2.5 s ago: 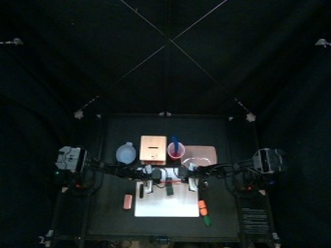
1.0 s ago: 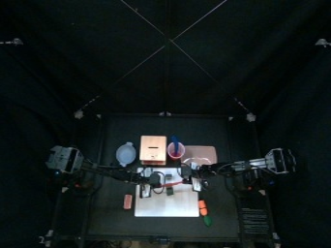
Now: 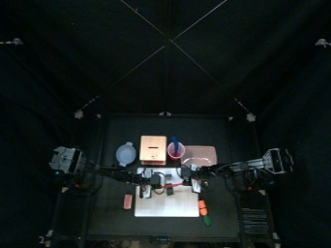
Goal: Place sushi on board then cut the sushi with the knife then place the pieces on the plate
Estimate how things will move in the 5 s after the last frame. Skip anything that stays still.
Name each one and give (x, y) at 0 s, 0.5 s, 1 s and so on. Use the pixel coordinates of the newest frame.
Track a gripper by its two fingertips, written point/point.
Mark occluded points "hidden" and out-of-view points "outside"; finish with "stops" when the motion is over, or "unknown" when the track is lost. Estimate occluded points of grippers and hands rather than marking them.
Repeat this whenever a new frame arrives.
red plastic knife: (174, 185) (174, 186) (173, 186) (173, 185) (173, 184) (174, 184) (175, 186) (175, 188) (175, 189) (175, 191) (174, 193)
right gripper: (183, 185)/(183, 183) (183, 186)/(183, 184) (182, 187)/(182, 185) (182, 186)/(182, 184) (182, 185)/(182, 183) (183, 184)/(183, 182) (183, 186)/(183, 184) (183, 188)/(183, 186) (184, 189)/(184, 187) (183, 191)/(183, 189) (182, 193)/(182, 191)

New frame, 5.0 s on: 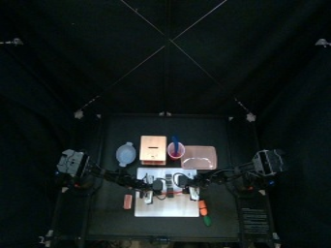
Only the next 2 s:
red plastic knife: (174, 193) (174, 194) (176, 194) (178, 186) (181, 186)
left gripper: (163, 194)/(163, 192) (163, 195)/(163, 193) (164, 196)/(164, 194) (165, 192)/(167, 184) (165, 192)/(168, 182)
right gripper: (182, 193)/(182, 191) (182, 194)/(182, 192) (184, 194)/(184, 192) (188, 186)/(188, 184) (191, 185)/(191, 183)

